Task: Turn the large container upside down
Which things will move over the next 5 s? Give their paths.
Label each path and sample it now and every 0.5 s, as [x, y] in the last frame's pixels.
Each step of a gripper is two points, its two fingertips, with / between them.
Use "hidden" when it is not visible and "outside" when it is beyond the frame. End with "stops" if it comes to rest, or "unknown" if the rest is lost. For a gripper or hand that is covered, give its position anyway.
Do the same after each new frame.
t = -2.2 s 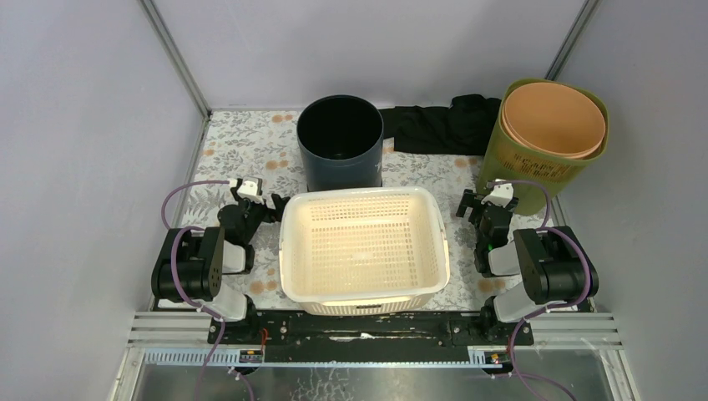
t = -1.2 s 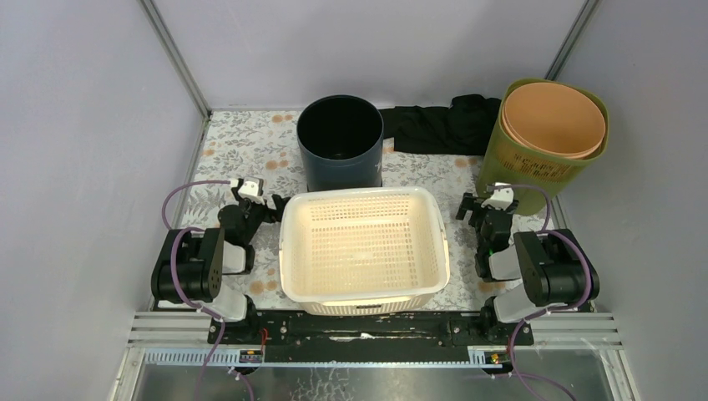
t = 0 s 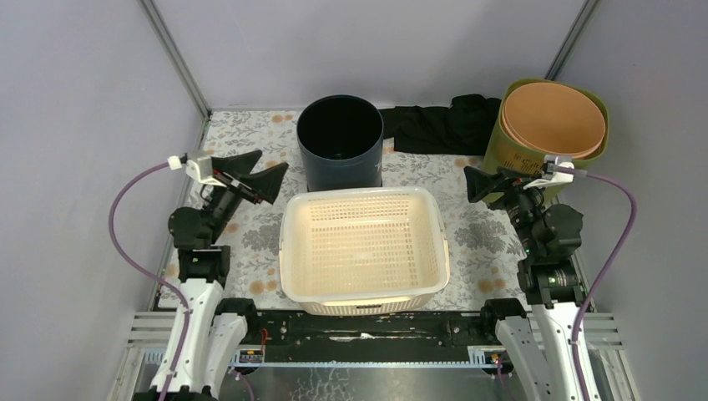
robot's left gripper: [263, 149]/[286, 161] [261, 162]/[280, 169] [271, 175]/[288, 176] [272, 182]/[286, 178] [275, 161]/[292, 148] [302, 165]/[331, 156] [284, 188]/[316, 181] [283, 192]/[316, 185] [284, 181]/[318, 174] [279, 177]/[312, 169] [271, 187]/[303, 177]
robot's right gripper: [468, 166]/[498, 167] [455, 189]/[481, 189] [455, 199]/[476, 202] [450, 197]/[470, 204] [439, 184]/[460, 195] [440, 161]/[466, 171] [428, 189]/[454, 190] [411, 183]/[438, 181] [404, 172]/[431, 170] [384, 170]/[412, 163] [338, 135]/[364, 121]

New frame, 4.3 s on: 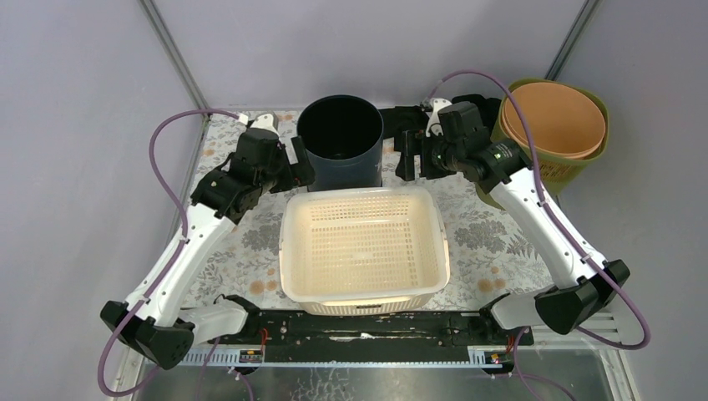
cream perforated basket: [364, 249] [364, 249] [364, 249] [364, 249] [364, 249] [351, 246] [321, 238] [288, 233] [240, 226] [214, 225] [212, 228]
robot's left gripper: [282, 178]/[316, 171] [268, 183]/[301, 173] [271, 189]/[302, 179] [274, 194]/[305, 185] [277, 188]/[308, 179] [278, 187]/[309, 179] [280, 187]/[310, 180] [280, 185]/[310, 179] [277, 179]/[306, 173] [274, 180]/[303, 174] [265, 170]/[296, 163]
robot's right gripper: [397, 172]/[424, 168] [355, 148]/[383, 136] [327, 154]/[351, 137] [375, 157]/[408, 144] [425, 237]/[459, 232] [427, 250]/[439, 250] [397, 236]/[407, 237] [349, 227]/[359, 228] [300, 220]/[310, 222] [261, 217]/[284, 222] [273, 219]/[306, 220]

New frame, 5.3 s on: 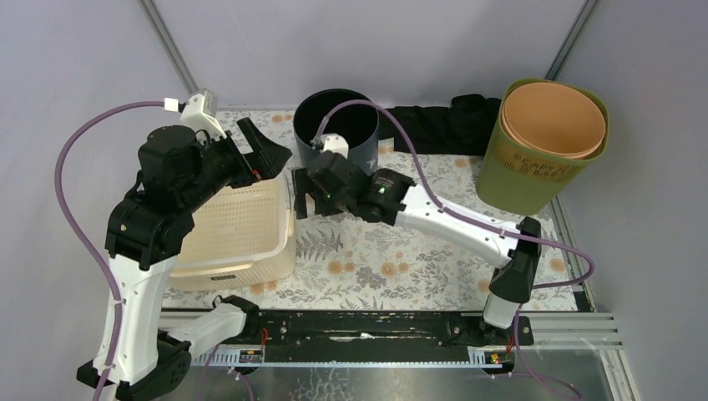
dark blue bin: [337, 146] [337, 146] [337, 146] [353, 151] [375, 161] [379, 166] [389, 174] [401, 178] [400, 175] [390, 174] [382, 173]
robot's left gripper: [255, 158]/[287, 149] [246, 165]/[280, 155] [248, 168]/[282, 158] [252, 173]/[285, 163] [258, 177]/[291, 168] [266, 181]/[298, 173] stops
robot's right gripper: [297, 205]/[332, 198] [304, 140]/[336, 128] [301, 153]/[325, 140] [318, 150]/[325, 147] [341, 164]/[348, 161] [356, 179]/[374, 174] [352, 176]/[360, 173] [358, 170]/[359, 170] [368, 140]/[368, 140] [381, 144]/[381, 144] [404, 154]/[404, 154]

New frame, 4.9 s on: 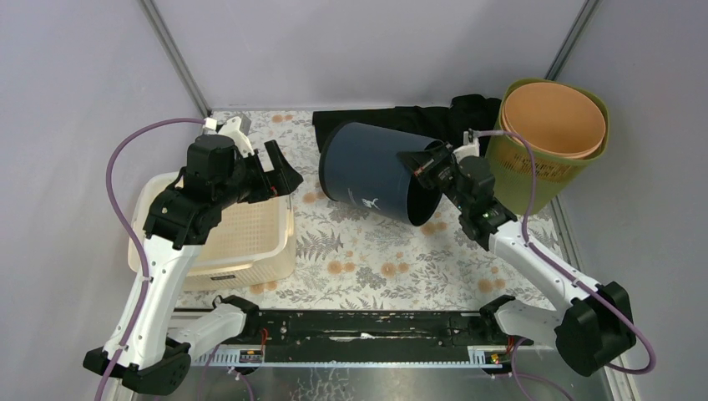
dark blue bin: [382, 173] [386, 174] [381, 169] [365, 148] [350, 129] [330, 127] [323, 124] [316, 127] [326, 122] [335, 129] [344, 134]
robot's left gripper: [270, 184]/[302, 177] [284, 174]/[315, 167] [285, 124]/[314, 112] [284, 114]/[307, 99] [286, 95]/[306, 78] [288, 96]/[305, 79] [289, 88]/[305, 73] [300, 70]/[316, 57] [327, 73]/[343, 62] [348, 85]/[363, 77] [352, 105]/[369, 97]
robot's right gripper: [401, 152]/[401, 153] [417, 167]/[417, 167] [415, 165]/[415, 166] [399, 134]/[399, 134] [386, 117]/[386, 117] [363, 114]/[363, 114] [359, 114]/[358, 114] [351, 118]/[347, 124] [344, 140]/[341, 152] [352, 157]/[350, 172] [358, 180]/[361, 198]

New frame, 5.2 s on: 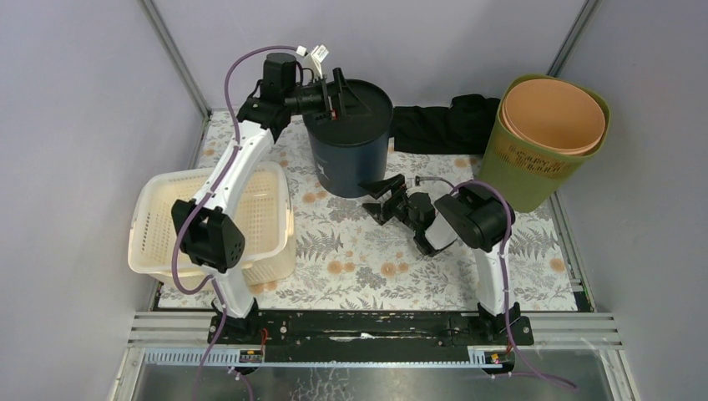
dark blue bin: [348, 136] [348, 136] [346, 136] [324, 128] [311, 124] [310, 122] [300, 115] [268, 98] [258, 95] stops
robot's left gripper: [352, 114]/[370, 107] [325, 120]/[347, 118] [300, 160]/[325, 161] [303, 174]/[327, 173] [331, 155]/[353, 149] [361, 143]/[387, 135] [354, 113]/[381, 101] [283, 111]/[305, 90] [259, 113]/[280, 92] [281, 104]/[306, 85] [310, 129]/[335, 118]
robot's right gripper: [361, 184]/[364, 203] [371, 185]/[380, 202] [388, 147]/[394, 161] [366, 141]/[369, 156] [357, 161]/[366, 176] [384, 184]/[401, 197] [388, 196]/[406, 207] [388, 204]/[406, 214] [389, 209]/[406, 219] [391, 213]/[409, 222] [398, 218]/[415, 225]

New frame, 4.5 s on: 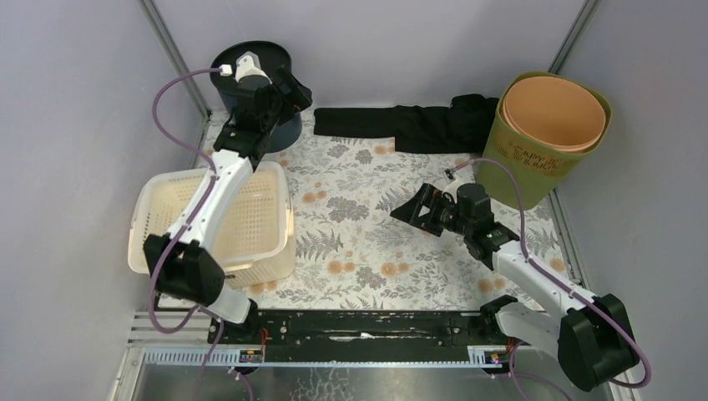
robot's left gripper: [283, 104]/[309, 87] [311, 130]/[336, 120] [300, 194]/[319, 189] [315, 195]/[333, 193] [323, 201]/[340, 200] [322, 201]/[340, 200] [322, 201]/[340, 200] [322, 201]/[340, 200] [322, 201]/[340, 201] [309, 185]/[331, 184] [297, 191]/[321, 190]
robot's right gripper: [392, 213]/[410, 222] [398, 219]/[416, 226] [399, 229]/[415, 234] [395, 230]/[411, 236] [393, 228]/[409, 234] [392, 227]/[408, 232] [391, 227]/[406, 233] [390, 226]/[405, 231] [390, 226]/[404, 232] [397, 225]/[410, 227] [408, 234]/[421, 234]

